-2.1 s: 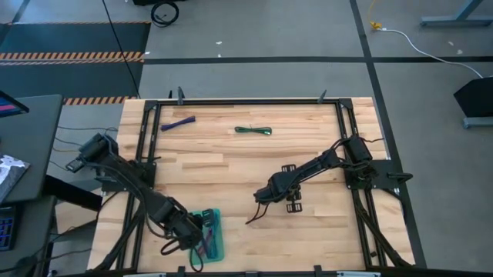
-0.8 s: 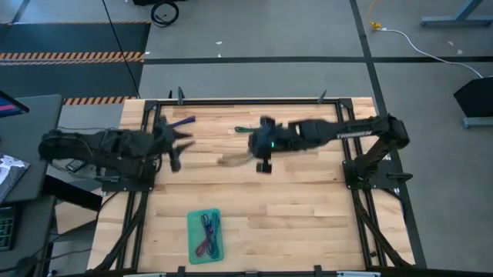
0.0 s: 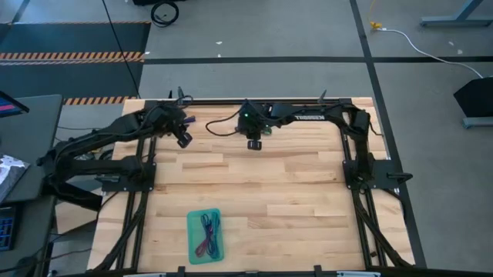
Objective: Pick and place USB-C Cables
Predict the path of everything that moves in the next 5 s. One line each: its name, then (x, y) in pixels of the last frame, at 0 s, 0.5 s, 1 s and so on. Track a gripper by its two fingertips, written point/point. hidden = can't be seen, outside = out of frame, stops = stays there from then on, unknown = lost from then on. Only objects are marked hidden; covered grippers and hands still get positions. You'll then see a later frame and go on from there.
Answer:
green bundled cable: (253, 130) (253, 129) (250, 136) (245, 147) (224, 198) (206, 241) (206, 245) (208, 243) (207, 238) stops
robot's left gripper: (185, 121)/(189, 126) (192, 121)/(195, 125) (192, 122)/(195, 126) (189, 124)/(192, 129) (191, 123)/(194, 128) (188, 127)/(191, 132) (189, 134)/(192, 139) stops
robot's right gripper: (245, 135)/(246, 130) (257, 134)/(257, 129) (259, 129)/(259, 128) (251, 147)/(251, 147) (229, 199)/(229, 199) (208, 228)/(208, 228) (207, 232)/(207, 232) (214, 232)/(211, 231) (214, 233)/(211, 232) (204, 228)/(201, 227) (209, 222)/(206, 219)

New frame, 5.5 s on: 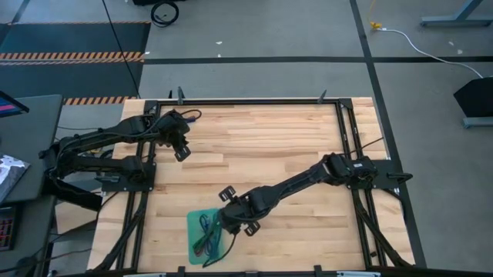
robot's left gripper: (185, 138)/(188, 143) (185, 138)/(188, 143) (182, 134)/(185, 137) (183, 133)/(186, 138) (176, 128)/(181, 134) (179, 122)/(184, 127) (179, 122)/(183, 128) (179, 118)/(183, 123) (180, 119)/(182, 122) (177, 121)/(178, 122) (191, 120)/(191, 120)
robot's right gripper: (232, 214)/(230, 211) (212, 221)/(209, 217) (237, 206)/(235, 202) (260, 197)/(259, 192) (264, 199)/(263, 195) (264, 199)/(263, 195) (267, 202)/(265, 198) (267, 202)/(265, 198) (264, 201)/(262, 197) (266, 200)/(264, 196) (275, 197)/(273, 192)

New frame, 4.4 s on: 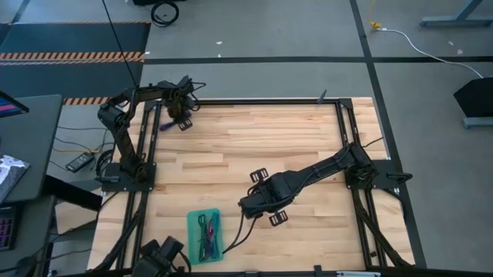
purple bundled cable: (176, 122) (185, 121) (196, 161) (204, 228) (203, 233) stops
robot's left gripper: (178, 121)/(179, 123) (187, 114)/(187, 114) (202, 154)/(202, 155) (202, 215)/(202, 215) (203, 237)/(203, 238) (204, 234)/(201, 236) (206, 226)/(201, 229) (191, 211)/(190, 218) (181, 202)/(182, 209) (175, 193)/(176, 199) (175, 193)/(176, 200)
robot's right gripper: (264, 201)/(262, 197) (275, 197)/(273, 192) (275, 196)/(273, 192) (276, 197)/(274, 193) (276, 198)/(274, 193) (276, 198)/(275, 193) (275, 198)/(274, 194) (253, 225)/(249, 221) (236, 234)/(233, 232) (226, 229)/(218, 226) (225, 225)/(216, 223)

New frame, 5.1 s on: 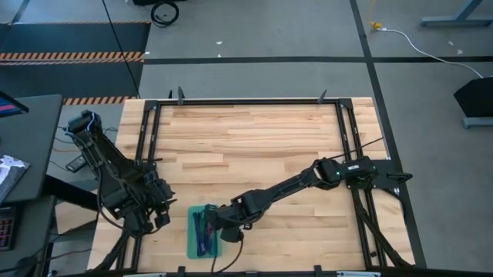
green bundled cable: (204, 232) (210, 222) hidden hidden hidden hidden hidden hidden (248, 168) stops
purple bundled cable: (199, 233) (203, 222) (223, 191) hidden hidden hidden hidden hidden (247, 163) stops
teal plastic container: (204, 232) (210, 222) (227, 193) (239, 175) (246, 168) stops
red bundled cable: (210, 232) hidden hidden hidden hidden hidden hidden hidden (249, 174) stops
dark blue bundled cable: (209, 232) (213, 224) hidden hidden hidden hidden hidden (247, 172) stops
robot's left gripper: (175, 194)/(176, 200) (175, 194)/(176, 200) (175, 195)/(177, 201) (176, 195)/(177, 201) (176, 195)/(177, 201) (176, 196)/(177, 202) (176, 195)/(178, 201) (194, 185)/(195, 192) (226, 183)/(226, 183) (222, 164)/(222, 164) (202, 157)/(202, 157)
robot's right gripper: (224, 223)/(215, 221) (231, 213)/(230, 213) (249, 198)/(248, 198) (254, 189)/(254, 189) (261, 184)/(261, 184) (261, 186)/(261, 184) (254, 187)/(254, 182) (250, 176)/(250, 171) (263, 178)/(263, 177) (282, 172)/(282, 172) (292, 171)/(292, 171)

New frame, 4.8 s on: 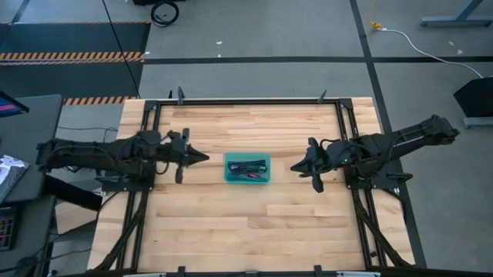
robot's left gripper: (210, 158)/(210, 158) (196, 160)/(196, 160) (193, 163)/(193, 163) stops
robot's right gripper: (290, 170)/(290, 170) (293, 170)/(293, 170) (295, 171)/(295, 171) (295, 168)/(295, 168) (297, 168)/(297, 168) (304, 162)/(304, 162) stops

